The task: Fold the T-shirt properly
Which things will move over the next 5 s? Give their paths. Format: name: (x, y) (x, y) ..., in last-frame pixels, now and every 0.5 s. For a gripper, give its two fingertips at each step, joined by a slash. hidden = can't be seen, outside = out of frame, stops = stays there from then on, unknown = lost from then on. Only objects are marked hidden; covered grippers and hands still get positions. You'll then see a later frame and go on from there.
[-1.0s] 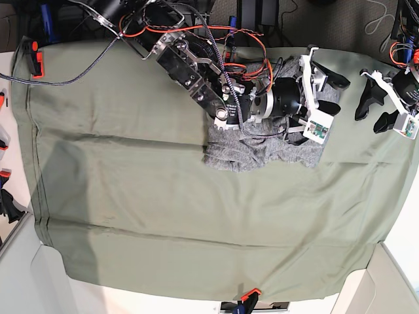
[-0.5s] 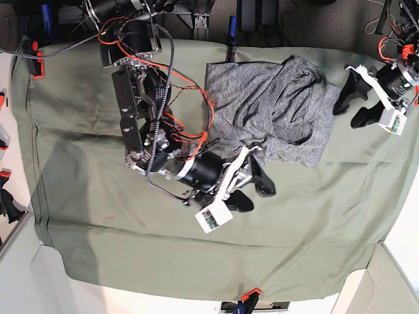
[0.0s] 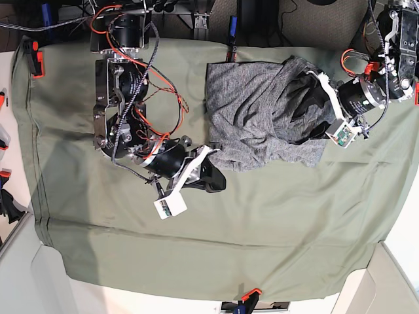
grey T-shirt: (268, 113) (268, 113) (270, 115) (272, 118) (271, 118) (271, 118) (271, 118) (272, 119) (274, 121) (279, 125) (279, 129)
robot's left gripper: (313, 137)/(295, 120) (319, 155)/(304, 144) (318, 158)/(317, 157) (326, 167)/(321, 165) (352, 163)/(345, 160) (293, 77)/(293, 76) (296, 75)/(296, 74) (307, 84)/(307, 84) (320, 111)/(319, 110) (328, 127)/(327, 126) (318, 135)/(318, 134)
robot's right gripper: (217, 198)/(217, 198) (217, 193)/(217, 193) (217, 193)/(217, 194) (216, 195)/(216, 195) (212, 197)/(212, 197) (210, 201)/(210, 201) (221, 200)/(221, 200) (245, 180)/(245, 180) (244, 173)/(244, 173) (244, 172)/(244, 172) (240, 173)/(240, 173)

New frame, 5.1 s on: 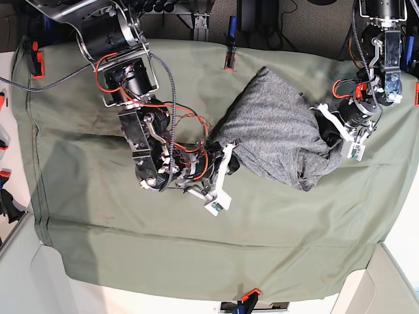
grey T-shirt: (278, 130) (243, 132) (223, 131) (231, 152) (234, 156) stops
robot's left gripper: (311, 136)/(310, 136) (268, 148)/(267, 148) (244, 166)/(244, 165) (252, 198)/(252, 198) (289, 188)/(288, 188) (272, 150)/(271, 150) (307, 155)/(306, 154) (342, 89)/(341, 89) (331, 15)/(330, 15) outside outside
robot's right gripper: (234, 179)/(234, 179) (202, 195)/(201, 195) (203, 163)/(203, 163) (179, 156)/(179, 156) (182, 170)/(182, 170) (198, 154)/(198, 154) (194, 158)/(194, 158) (167, 138)/(167, 138) (116, 57)/(116, 57) outside outside

